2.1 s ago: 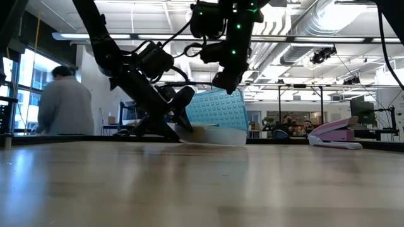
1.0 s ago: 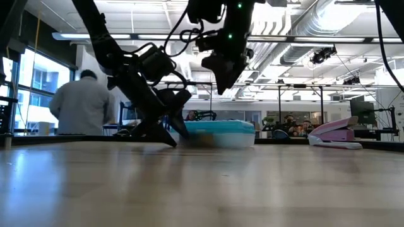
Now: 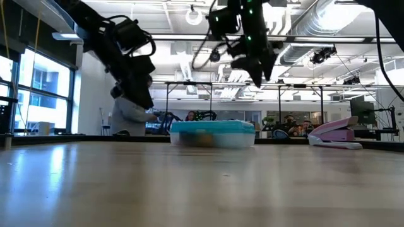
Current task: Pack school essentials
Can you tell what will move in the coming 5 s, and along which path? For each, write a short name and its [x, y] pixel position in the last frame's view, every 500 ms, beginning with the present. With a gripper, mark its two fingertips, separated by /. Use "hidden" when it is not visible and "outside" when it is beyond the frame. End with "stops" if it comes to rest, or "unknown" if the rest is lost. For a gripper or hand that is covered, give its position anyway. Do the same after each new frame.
clear pencil box with teal lid: [213, 134] [213, 134] [213, 134] [213, 134] [213, 134] [213, 134] [217, 134] [223, 134] stops
robot's left gripper: [149, 109]/[153, 107] [155, 107]/[155, 107] [164, 122]/[164, 122] [170, 135]/[170, 135] [171, 135]/[171, 135] [175, 138]/[175, 138] [176, 141]/[176, 141] [175, 144]/[175, 144] [170, 120]/[170, 120] [199, 90]/[199, 90] [199, 111]/[199, 111]
robot's right gripper: [260, 87]/[268, 81] [268, 115]/[280, 109] [268, 118]/[280, 112] [257, 120]/[267, 118] [260, 133]/[261, 133] [259, 132]/[259, 132] [258, 132]/[258, 132] [264, 132]/[264, 132] [263, 107]/[263, 107] [242, 102]/[242, 102] [244, 116]/[244, 116]

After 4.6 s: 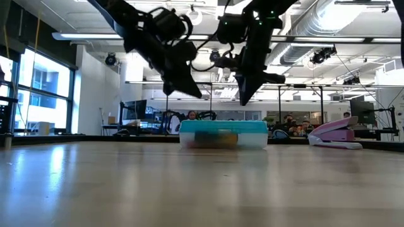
robot's left gripper: [200, 94]/[200, 94] [198, 112]/[198, 112] [194, 125]/[194, 125] [192, 107]/[192, 107] [182, 60]/[182, 60] [171, 15]/[171, 15] outside outside outside [92, 10]/[92, 10] [97, 37]/[97, 37]
robot's right gripper: [242, 105]/[242, 105] [244, 120]/[244, 120] [245, 124]/[245, 124] [244, 111]/[244, 111] [246, 67]/[246, 67] [257, 30]/[257, 30] [278, 24]/[278, 24] [311, 24]/[311, 24] [335, 5]/[335, 5] [337, 5]/[337, 5] [320, 40]/[320, 40]

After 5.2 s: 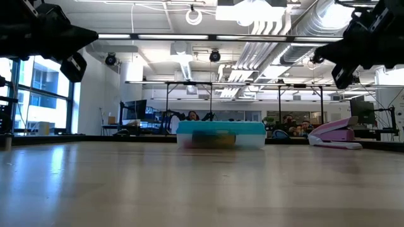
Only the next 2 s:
robot's right gripper: [315, 52]/[315, 52] [311, 58]/[311, 58] stops

